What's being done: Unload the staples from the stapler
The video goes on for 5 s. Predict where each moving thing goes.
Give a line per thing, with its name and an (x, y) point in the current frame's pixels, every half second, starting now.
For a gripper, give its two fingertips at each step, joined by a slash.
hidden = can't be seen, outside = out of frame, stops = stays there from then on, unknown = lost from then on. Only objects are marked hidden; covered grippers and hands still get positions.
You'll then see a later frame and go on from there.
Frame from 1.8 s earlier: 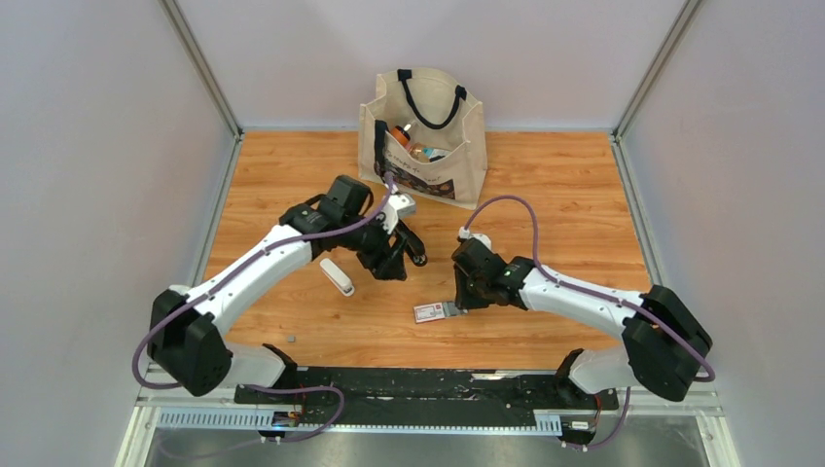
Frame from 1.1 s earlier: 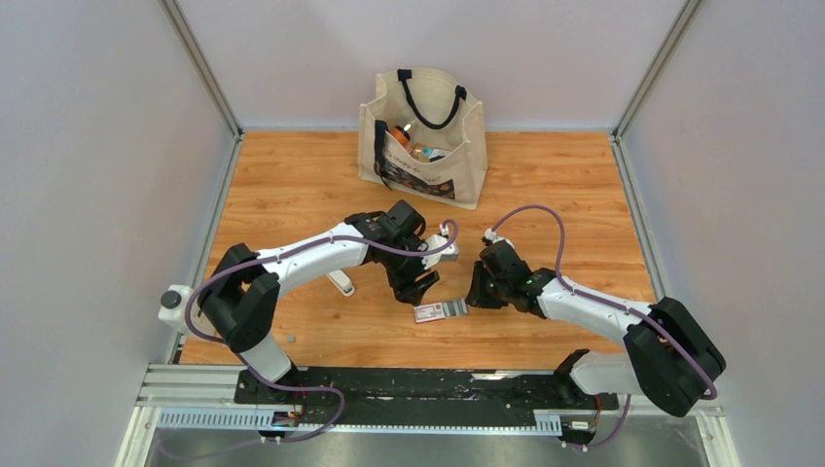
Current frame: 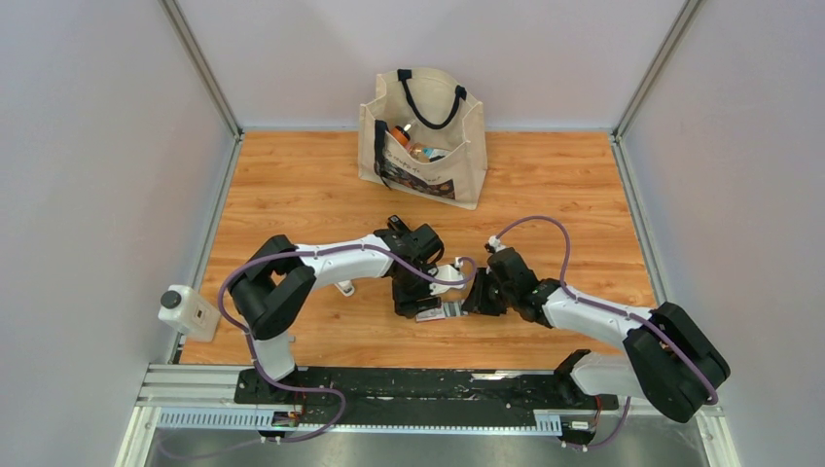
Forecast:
robot's left gripper: (410, 297)/(412, 317) (415, 299)/(417, 319) (416, 299)/(417, 319) (416, 300)/(417, 319) (411, 295)/(413, 317) (408, 278)/(412, 300) (395, 274)/(402, 295) (392, 277)/(399, 298) stops
robot's right gripper: (462, 307)/(466, 307) (461, 308)/(464, 308) (458, 309)/(461, 310) (453, 308)/(458, 309) (455, 308)/(469, 309) (452, 306)/(475, 300) (437, 303)/(453, 298) (439, 304)/(463, 290) (436, 302)/(456, 282) (445, 310)/(464, 294) (450, 320)/(470, 305)

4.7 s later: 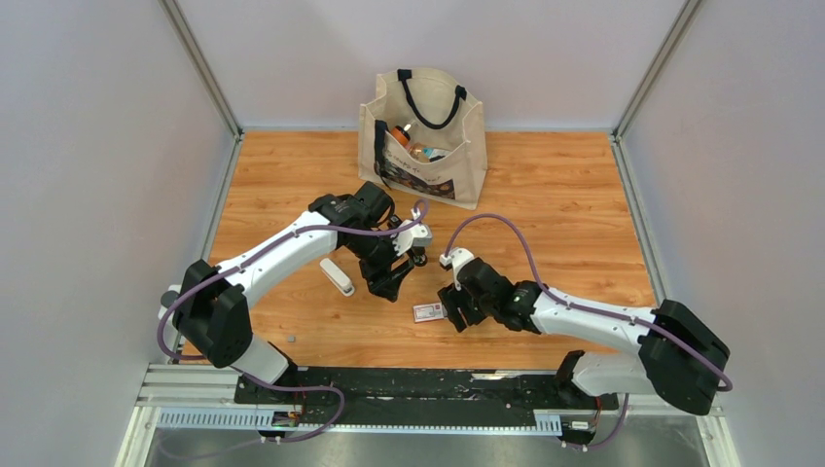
robot's left gripper: (390, 279)/(396, 300) (390, 279)/(396, 300) (389, 284)/(395, 305) (402, 292)/(407, 316) (420, 296)/(425, 321) (417, 301)/(421, 328) (414, 291)/(419, 318) (409, 283)/(413, 310) (390, 246)/(400, 272) (390, 265)/(399, 290) (390, 267)/(398, 291)
robot's right gripper: (450, 317)/(469, 303) (451, 320)/(470, 306) (448, 315)/(466, 302) (449, 296)/(465, 289) (467, 283)/(481, 281) (453, 283)/(465, 281) (449, 289)/(460, 287) (457, 302)/(470, 300) (444, 301)/(460, 292) (438, 312)/(449, 300) (437, 312)/(448, 300)

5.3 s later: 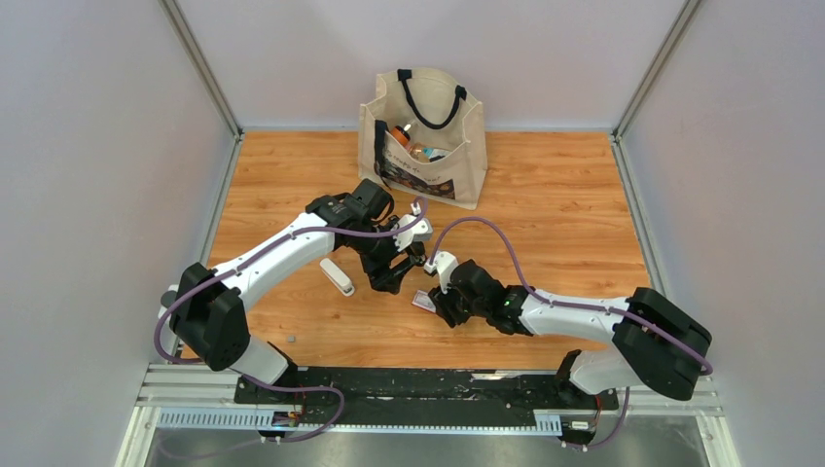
robot's left gripper: (390, 267)/(398, 292) (389, 269)/(397, 293) (388, 271)/(396, 295) (389, 272)/(397, 296) (389, 274)/(397, 298) (381, 268)/(391, 289) (372, 262)/(384, 282) (371, 262)/(383, 283) (374, 254)/(387, 274) (406, 249)/(418, 269) (415, 257)/(428, 279)
robot's right gripper: (437, 312)/(447, 301) (438, 310)/(445, 303) (437, 304)/(443, 298) (444, 309)/(449, 303) (444, 309)/(450, 302) (433, 326)/(441, 318) (429, 327)/(437, 319) (432, 330)/(439, 323) (435, 328)/(437, 326) (443, 305)/(446, 304) (456, 306)/(459, 305)

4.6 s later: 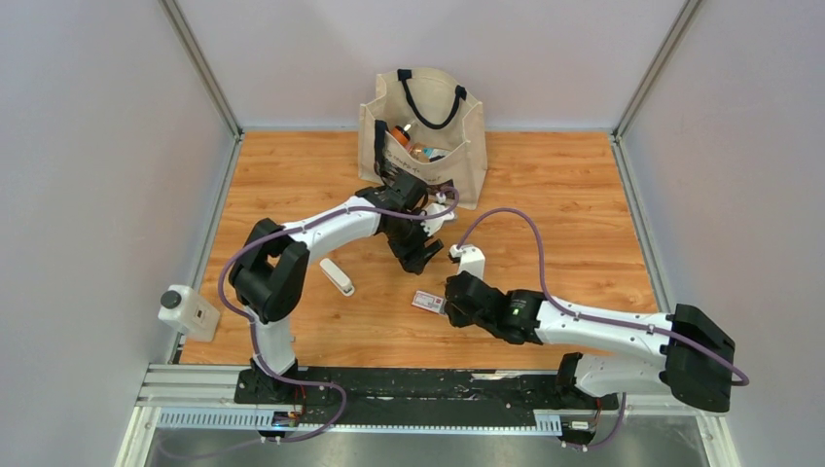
robot's left gripper: (409, 251)/(421, 272) (415, 262)/(427, 283) (414, 267)/(426, 289) (407, 276)/(418, 298) (392, 256)/(408, 277) stops

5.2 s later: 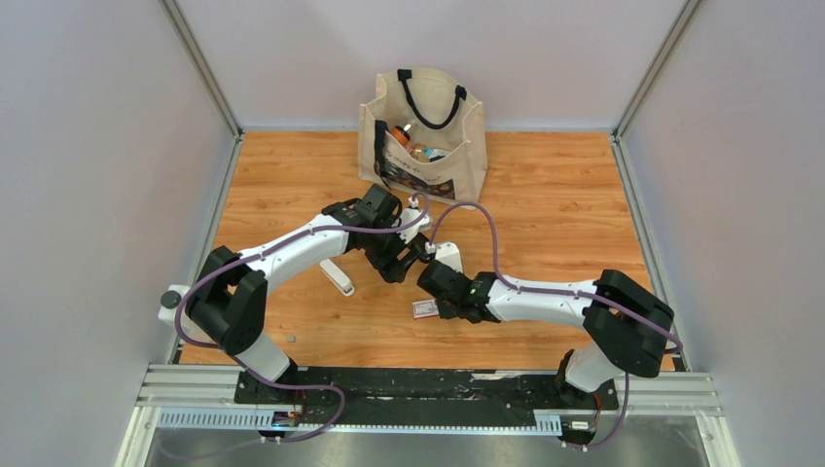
robot's left gripper: (388, 259)/(403, 280) (388, 260)/(403, 280) (390, 266)/(401, 286) (388, 274)/(396, 296) (393, 279)/(400, 302) (398, 280)/(405, 303) (401, 283)/(407, 307) (401, 283)/(408, 307) (402, 284)/(408, 307) (401, 282)/(408, 305) (383, 234)/(397, 261)
robot's right gripper: (443, 305)/(448, 303) (440, 301)/(450, 298) (459, 299)/(464, 298) (463, 302)/(466, 303) (456, 305)/(458, 306) (453, 306)/(455, 307) (448, 305)/(449, 305) (441, 304)/(442, 304) (438, 305)/(440, 305) (442, 301)/(450, 303) (448, 298)/(476, 303)

